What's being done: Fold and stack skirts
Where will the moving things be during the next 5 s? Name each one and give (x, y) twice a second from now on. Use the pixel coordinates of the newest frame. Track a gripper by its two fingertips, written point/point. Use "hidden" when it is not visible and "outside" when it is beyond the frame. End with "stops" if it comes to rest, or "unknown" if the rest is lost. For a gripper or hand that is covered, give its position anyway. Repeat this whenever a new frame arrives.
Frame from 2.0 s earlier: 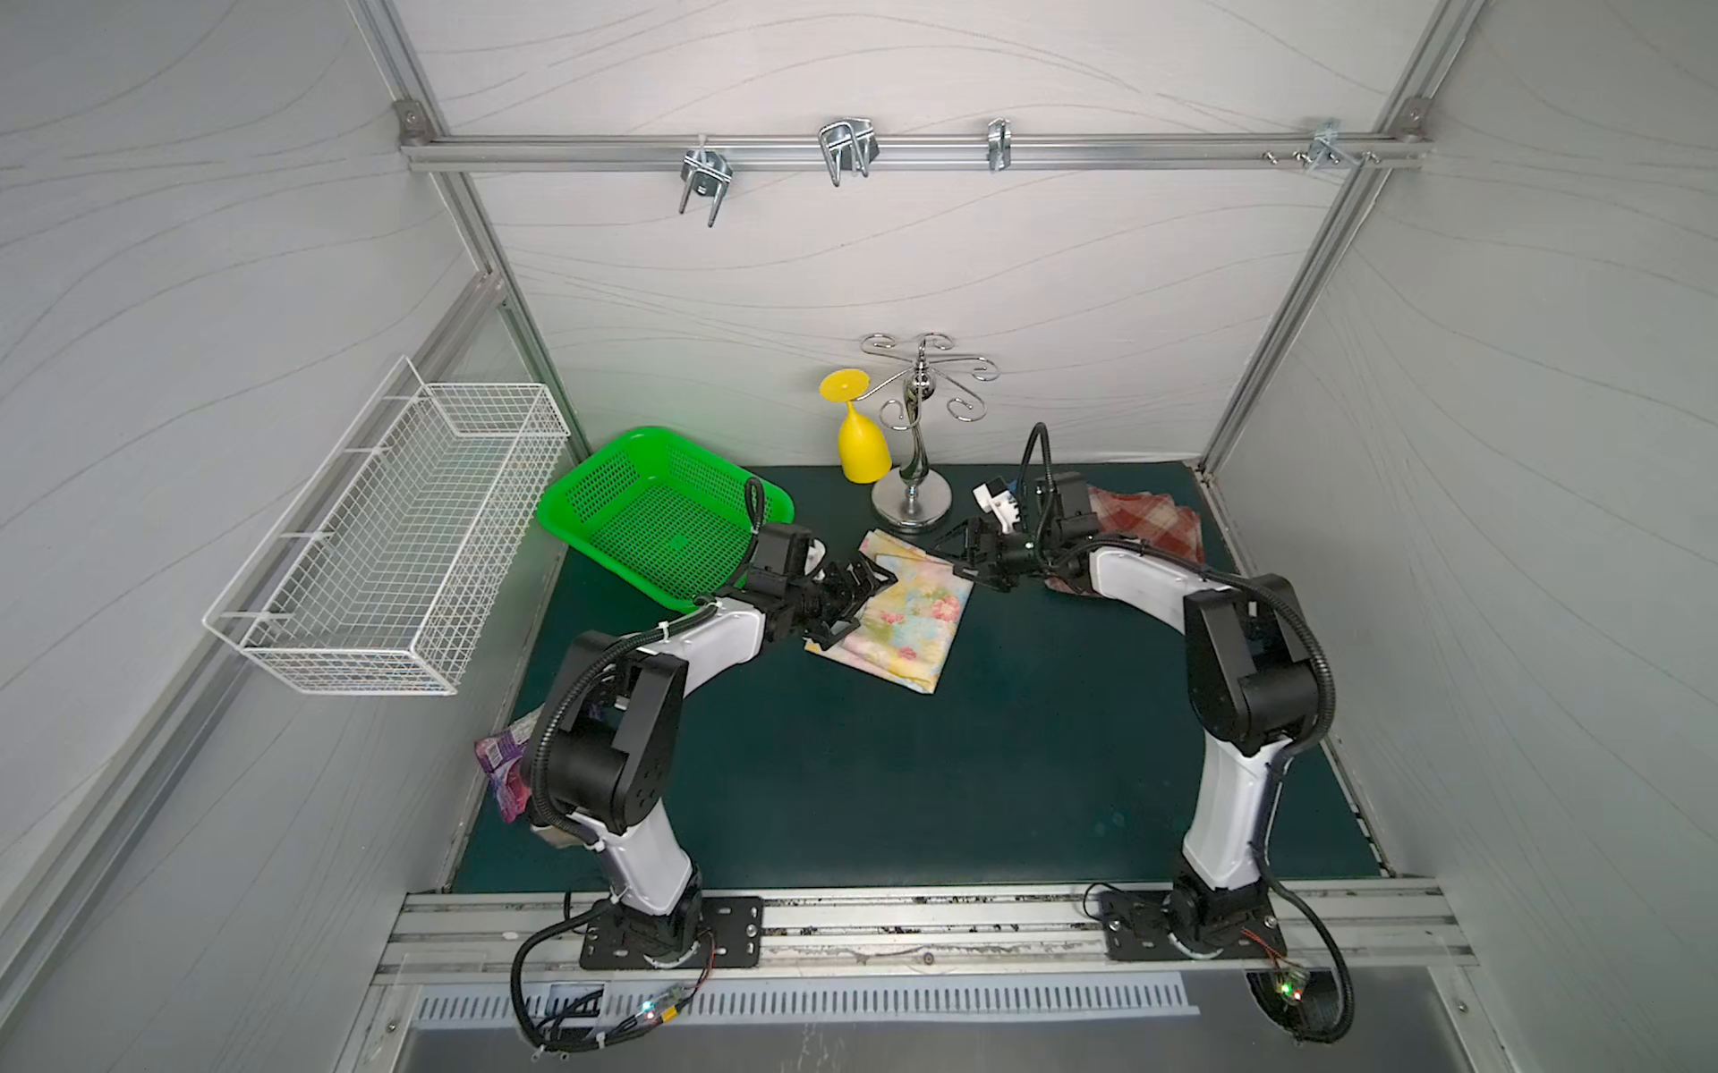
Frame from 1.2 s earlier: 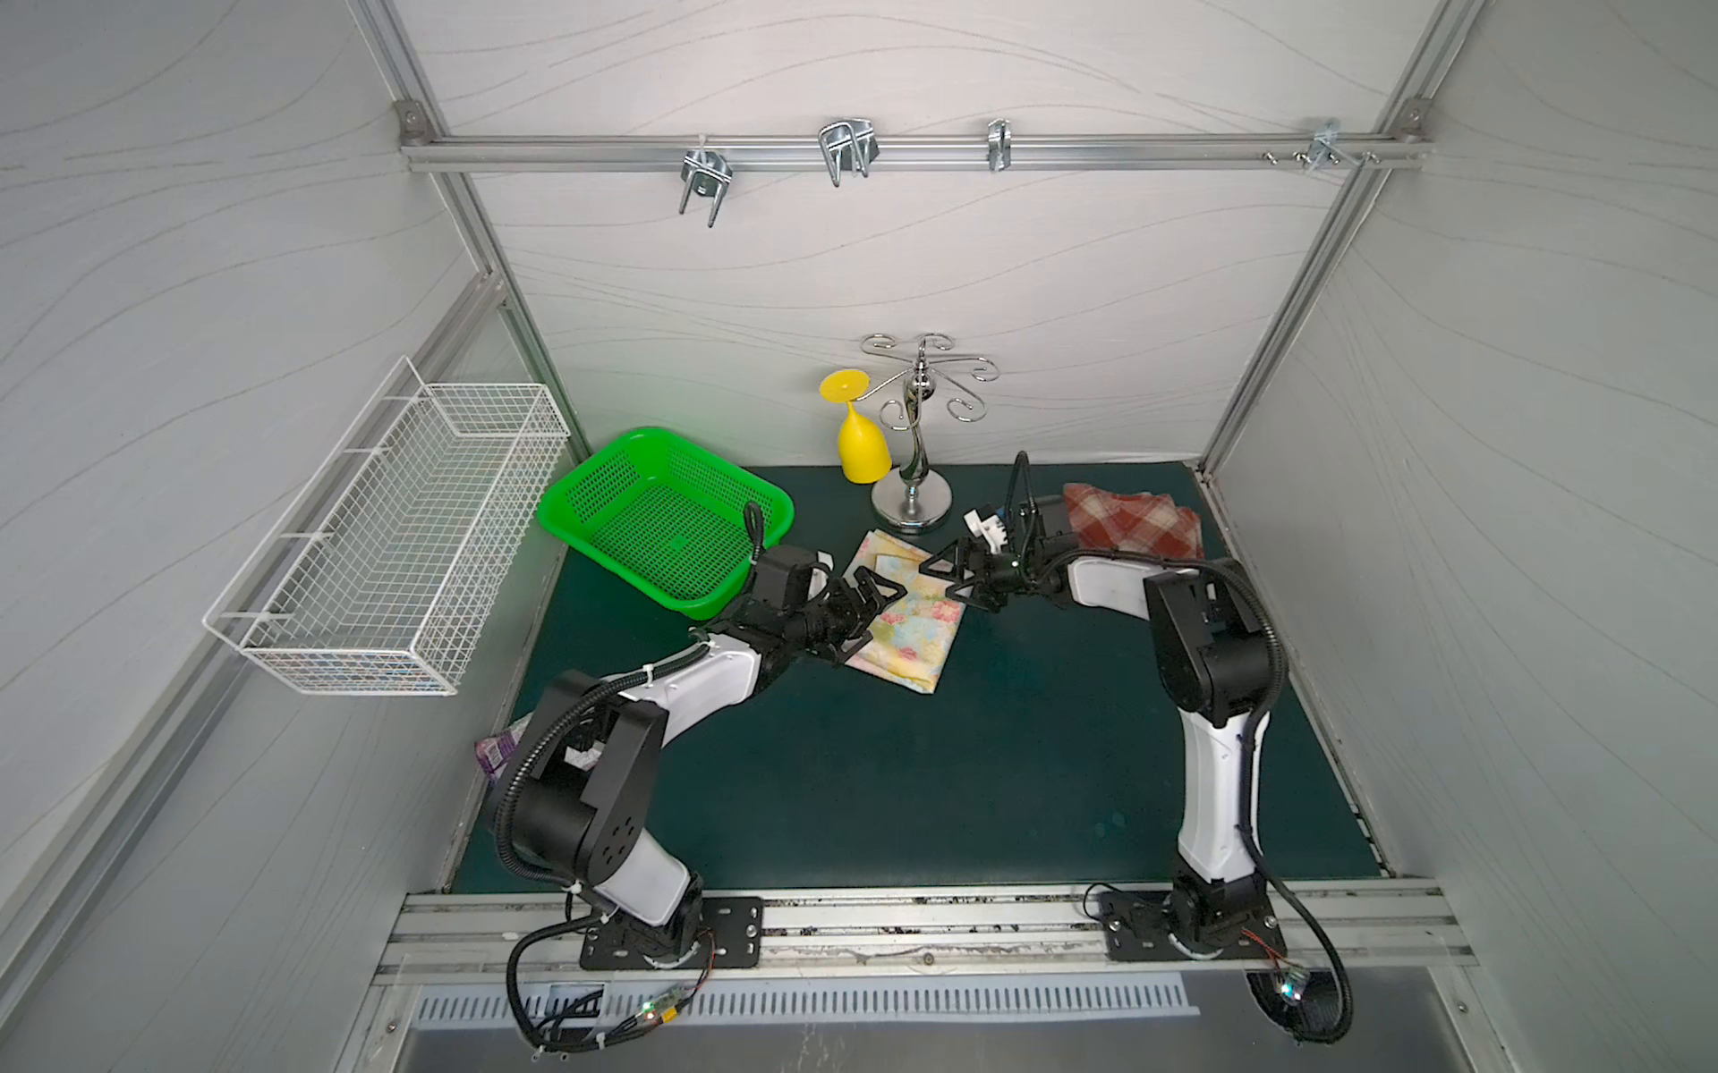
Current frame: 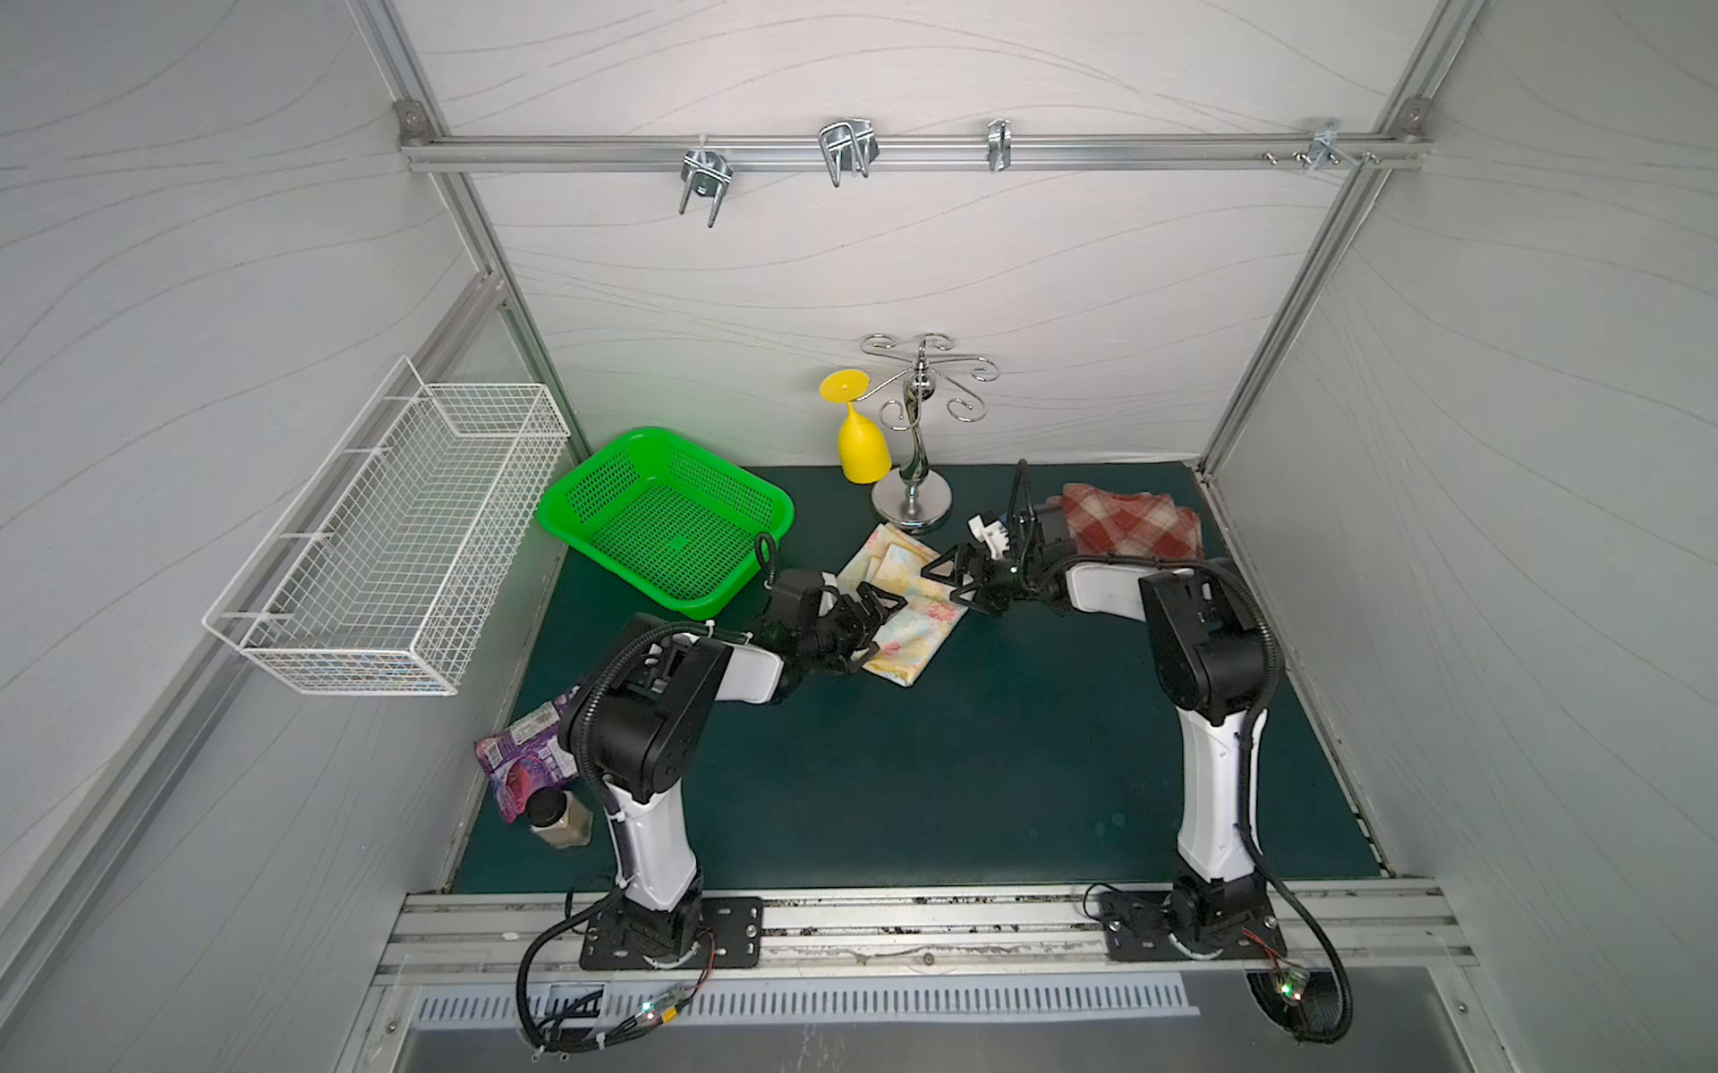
left gripper: (875, 652)/(907, 601) (862, 637)/(891, 587) (848, 622)/(882, 572) (836, 611)/(876, 563) (847, 628)/(883, 580) (857, 646)/(889, 597) (854, 653)/(886, 604) (831, 635)/(869, 587) (828, 608)/(868, 564) (834, 581)/(869, 542) (833, 554)/(865, 516)
right gripper: (918, 571)/(950, 598) (924, 582)/(957, 609) (916, 568)/(951, 591) (905, 547)/(939, 566) (904, 562)/(938, 582) (903, 577)/(937, 598) (898, 601)/(935, 621) (890, 614)/(930, 636) (893, 592)/(930, 618) (908, 599)/(940, 622) (924, 592)/(948, 614)

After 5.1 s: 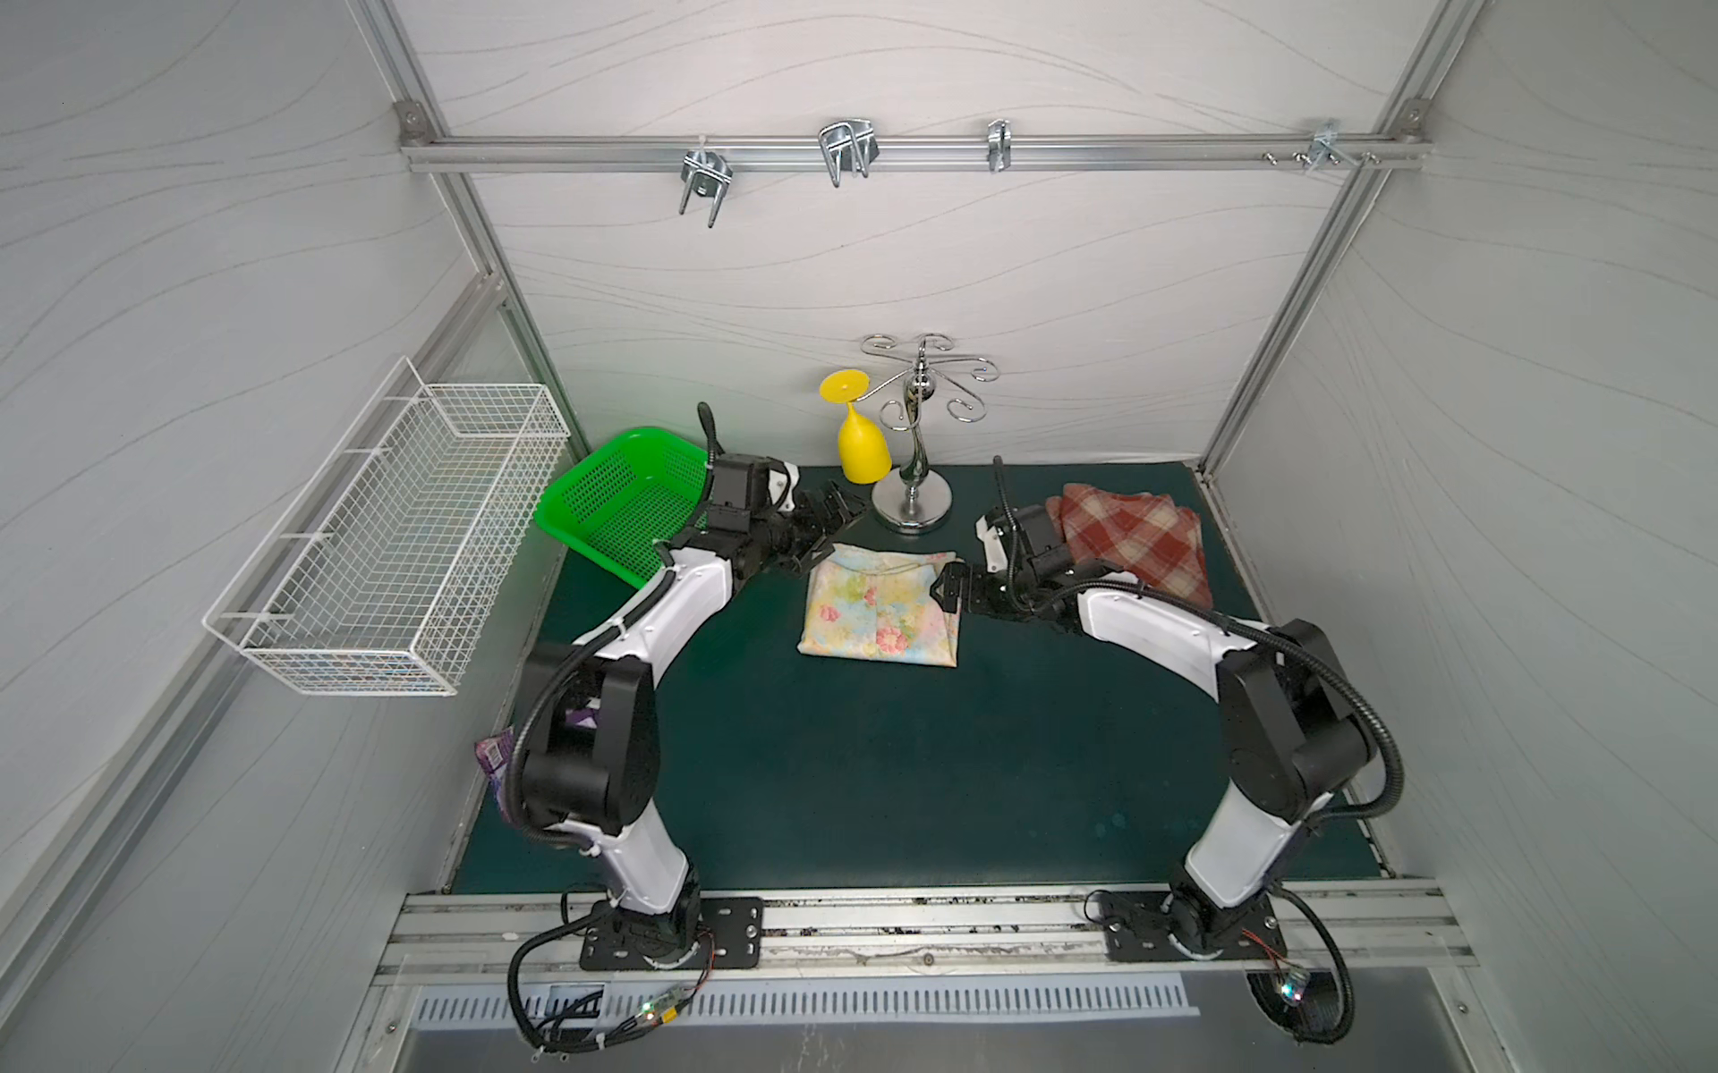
folded pastel floral skirt: (883, 606) (883, 606) (883, 606) (883, 606) (882, 606) (898, 604) (937, 586) (991, 557) (1044, 543) (1094, 534) (1119, 536)
left gripper: (832, 547)/(864, 510) (808, 638)/(854, 593) (800, 647)/(843, 612) (800, 657)/(843, 625) (800, 657)/(843, 625) (801, 656)/(843, 622) (804, 652)/(844, 618) (808, 650)/(847, 615) stops
right gripper: (929, 590)/(950, 612) (923, 596)/(942, 614) (920, 593)/(936, 609) (915, 594)/(930, 610) (926, 605)/(934, 614) (938, 596)/(946, 605) (964, 565)/(972, 576) (1004, 529)/(1012, 540) (1053, 511)/(1061, 522) (1108, 503)/(1116, 513) (1146, 514)/(1154, 525)

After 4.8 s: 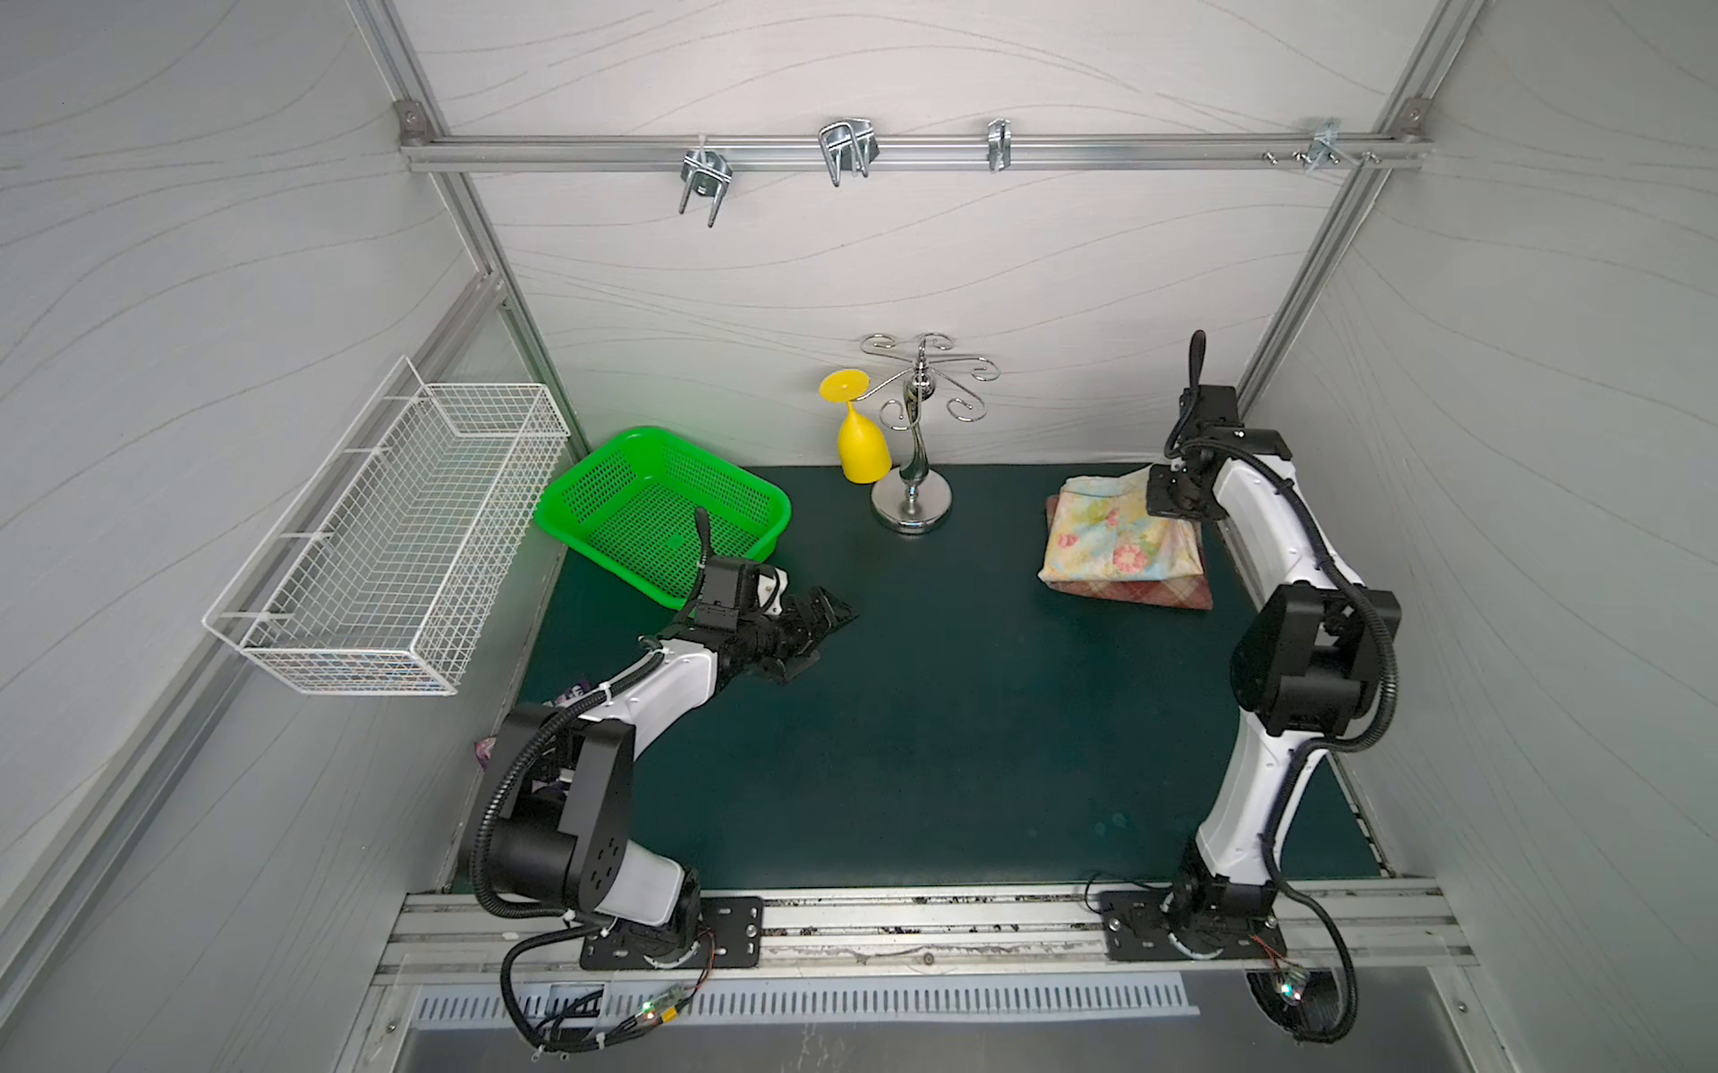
left gripper: (819, 652)/(856, 617) (819, 652)/(856, 617) (819, 645)/(854, 611) (819, 609)/(843, 582) (797, 630)/(789, 590) (741, 663)/(733, 628) (736, 666)/(731, 635) (730, 659)/(729, 629) (734, 653)/(732, 623) stops
right gripper: (1146, 504)/(1154, 515) (1145, 528)/(1153, 539) (1142, 538)/(1153, 549) (1135, 494)/(1162, 507) (1076, 550)/(1082, 585) (1087, 614)/(1090, 646) (1087, 614)/(1090, 646) (1092, 616)/(1093, 646) (1095, 619)/(1095, 650) (1087, 615)/(1087, 644) (1082, 612)/(1082, 641)

